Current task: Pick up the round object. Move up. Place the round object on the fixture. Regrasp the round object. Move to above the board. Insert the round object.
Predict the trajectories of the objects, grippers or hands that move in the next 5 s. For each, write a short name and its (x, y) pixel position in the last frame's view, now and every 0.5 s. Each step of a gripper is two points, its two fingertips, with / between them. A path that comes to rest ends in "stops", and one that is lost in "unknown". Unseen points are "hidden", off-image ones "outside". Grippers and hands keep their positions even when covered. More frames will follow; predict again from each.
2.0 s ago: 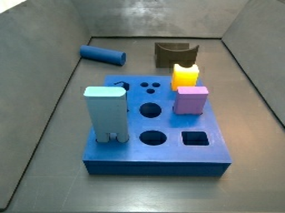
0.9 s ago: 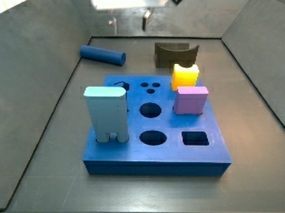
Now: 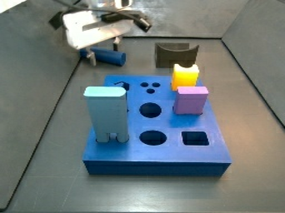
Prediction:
blue cylinder: (103, 55) (103, 56) (101, 59) (102, 58) (103, 56) (102, 49) (100, 36) (98, 23) (97, 12) hidden hidden
gripper: (116, 56)/(96, 65) (108, 57)/(90, 66) (105, 60)/(94, 66) (106, 60)/(98, 65) (106, 59)/(98, 64) (105, 52)/(97, 57) (103, 40)/(95, 45) (103, 30)/(94, 34) (100, 15)/(91, 18) outside/(90, 2) outside

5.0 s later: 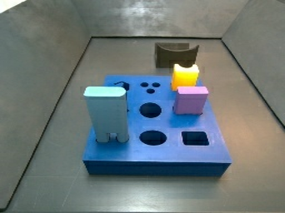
blue cylinder: hidden hidden hidden hidden hidden hidden (177, 0) (179, 13) (179, 36) (178, 45) (177, 45)
gripper: outside outside outside outside (164, 3)/(150, 4) (175, 5)/(161, 5) (187, 5)/(173, 6) (185, 23)/(172, 23) (184, 45)/(172, 45) (191, 52)/(165, 51) (195, 36)/(167, 35)

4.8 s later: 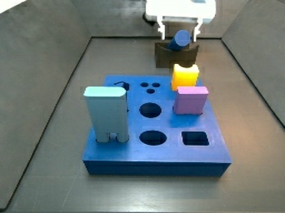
gripper: (193, 43)/(166, 42) (198, 22)/(169, 21) (208, 2)/outside outside outside outside outside outside outside (201, 9)/(169, 8) (196, 33)/(167, 33)

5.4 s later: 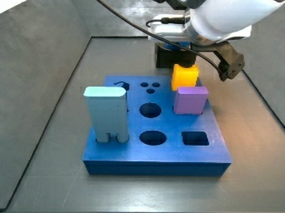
blue cylinder: (177, 44) (172, 26) (167, 7) hidden hidden hidden hidden (133, 2) (143, 13) (159, 30) (164, 50)
gripper: (189, 44)/(172, 44) (183, 32)/(170, 32) (177, 2)/(161, 3) outside outside outside outside outside outside outside (180, 37)/(155, 34)

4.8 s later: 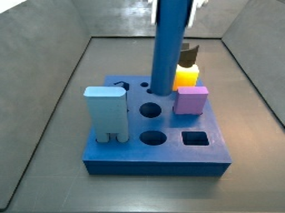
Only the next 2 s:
blue cylinder: (169, 40) (157, 65) (153, 72) (154, 86) (155, 94)
gripper: (187, 25)/(160, 23) (173, 51)/(149, 48) (169, 59)/(146, 56) (171, 71)/(149, 67) (169, 84)/(148, 80)

